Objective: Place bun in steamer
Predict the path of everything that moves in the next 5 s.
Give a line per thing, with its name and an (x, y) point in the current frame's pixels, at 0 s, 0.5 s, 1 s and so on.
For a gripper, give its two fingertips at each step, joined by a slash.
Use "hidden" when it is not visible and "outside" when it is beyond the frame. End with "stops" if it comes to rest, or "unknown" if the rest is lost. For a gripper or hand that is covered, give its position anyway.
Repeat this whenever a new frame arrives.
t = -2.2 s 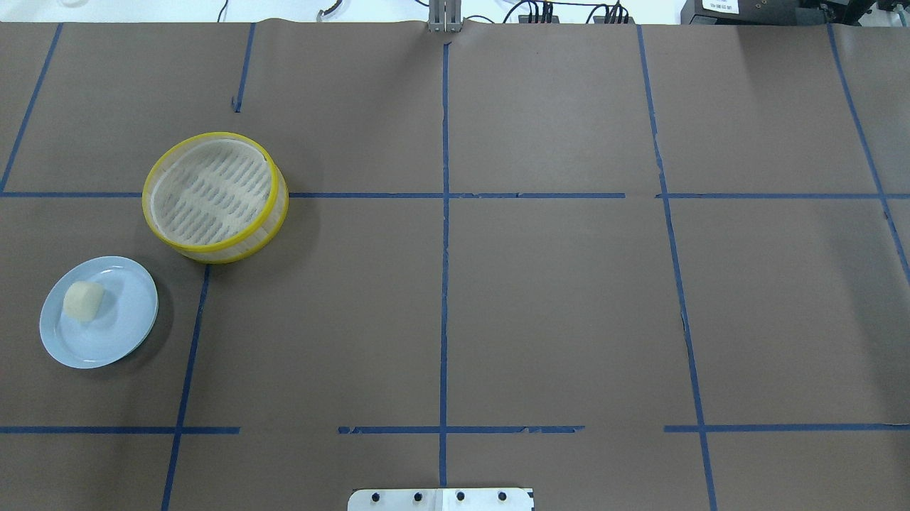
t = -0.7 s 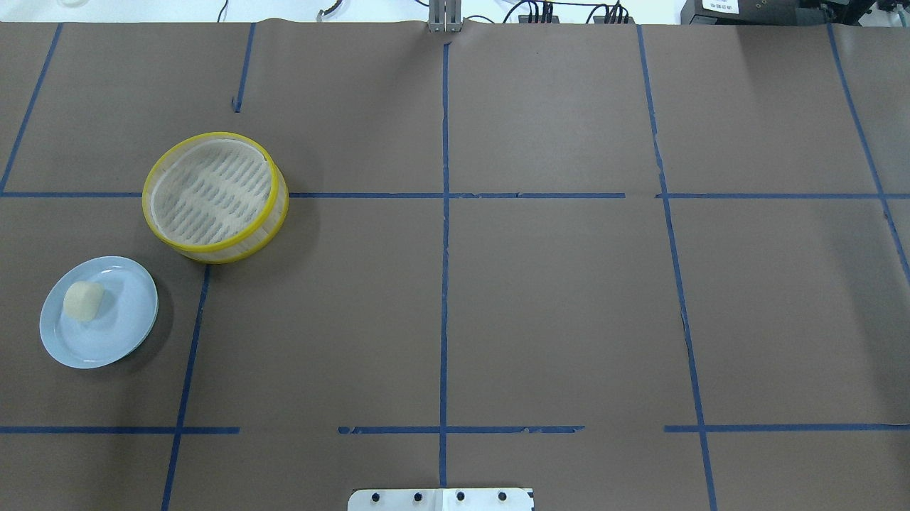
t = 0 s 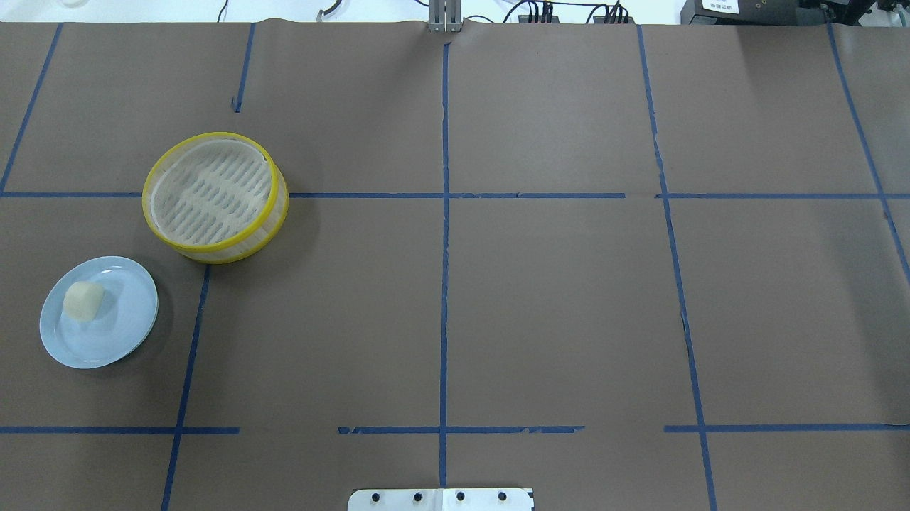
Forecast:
white bun: (82, 301) (82, 301) (82, 301) (82, 301) (82, 301) (83, 301) (87, 301) (107, 264) (157, 195) (188, 193) (205, 204)
robot's left gripper: outside (14, 265)/(68, 266) (37, 284)/(90, 286) (51, 296)/(101, 300) (59, 297)/(106, 301) (76, 297)/(107, 300) (84, 299)/(102, 300) (93, 256)/(112, 256) (157, 189)/(175, 188) (188, 196)/(206, 195) (201, 204)/(219, 203)

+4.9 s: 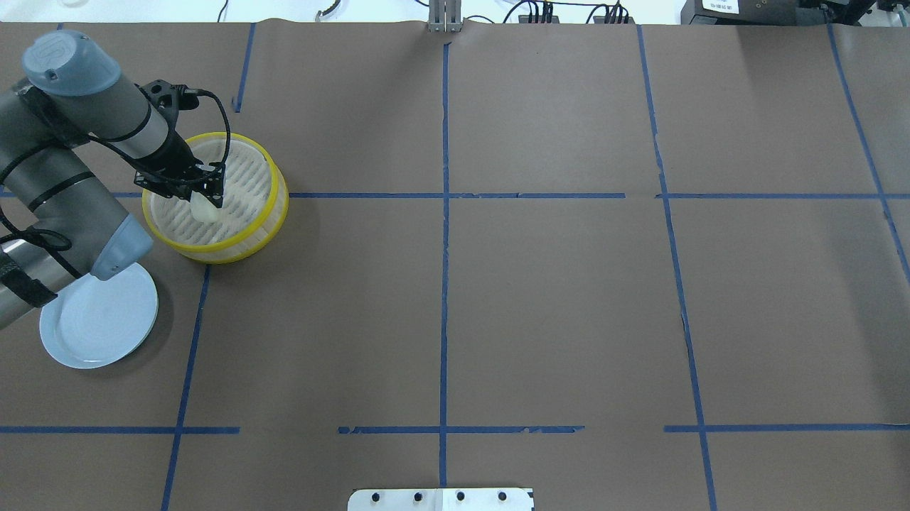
robot's left gripper: (199, 204)/(217, 203) (202, 203)/(222, 202) (206, 203)/(226, 203) (200, 198)/(233, 198) (150, 161)/(201, 158) outside/(41, 158) outside outside outside outside outside

